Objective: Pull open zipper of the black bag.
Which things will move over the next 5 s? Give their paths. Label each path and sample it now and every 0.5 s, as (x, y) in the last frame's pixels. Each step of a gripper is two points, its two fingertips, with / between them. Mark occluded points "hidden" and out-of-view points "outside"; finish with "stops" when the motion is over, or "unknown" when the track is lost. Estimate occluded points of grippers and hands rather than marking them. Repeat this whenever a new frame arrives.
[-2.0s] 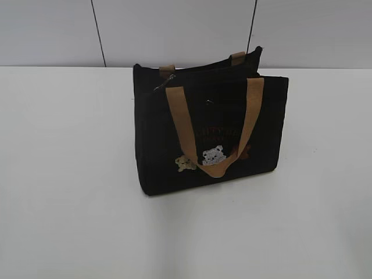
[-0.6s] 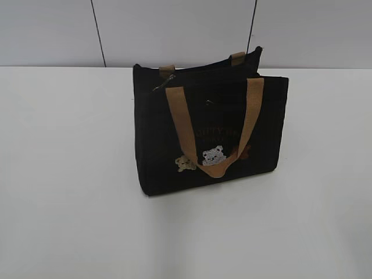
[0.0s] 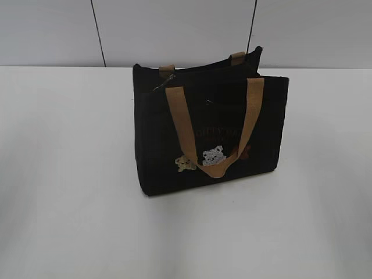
black tote bag with brown straps: (208, 124) (208, 124) (208, 124) (208, 124) (207, 121) (205, 116) (202, 110) stops
robot's left gripper: outside (21, 19)/(33, 31) (95, 42)/(99, 56) (130, 54)/(132, 68) (141, 64)/(144, 76) (144, 67)/(144, 69) (143, 43)/(143, 45) stops
robot's right gripper: outside outside outside outside (158, 17)/(164, 3) (156, 34)/(156, 17) (146, 46)/(142, 33) (150, 59)/(145, 44) (152, 74)/(148, 60) (155, 71)/(154, 68) (155, 56)/(155, 55)

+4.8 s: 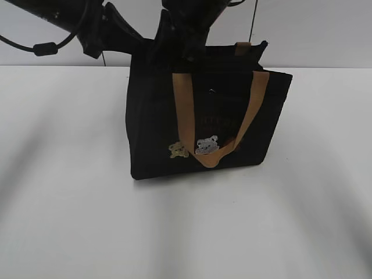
robot's left gripper: (143, 43)/(143, 45) (142, 49)/(143, 51) (142, 58)/(142, 60) (149, 58)/(149, 60) (145, 62)/(145, 64) (146, 58)/(146, 60) (119, 33)/(133, 46) outside/(22, 22) outside outside outside
robot's right gripper: (155, 67)/(155, 64) (155, 52)/(155, 52) (164, 48)/(164, 48) (203, 28)/(203, 28) (243, 5)/(243, 5) outside (277, 3)/outside outside outside outside outside

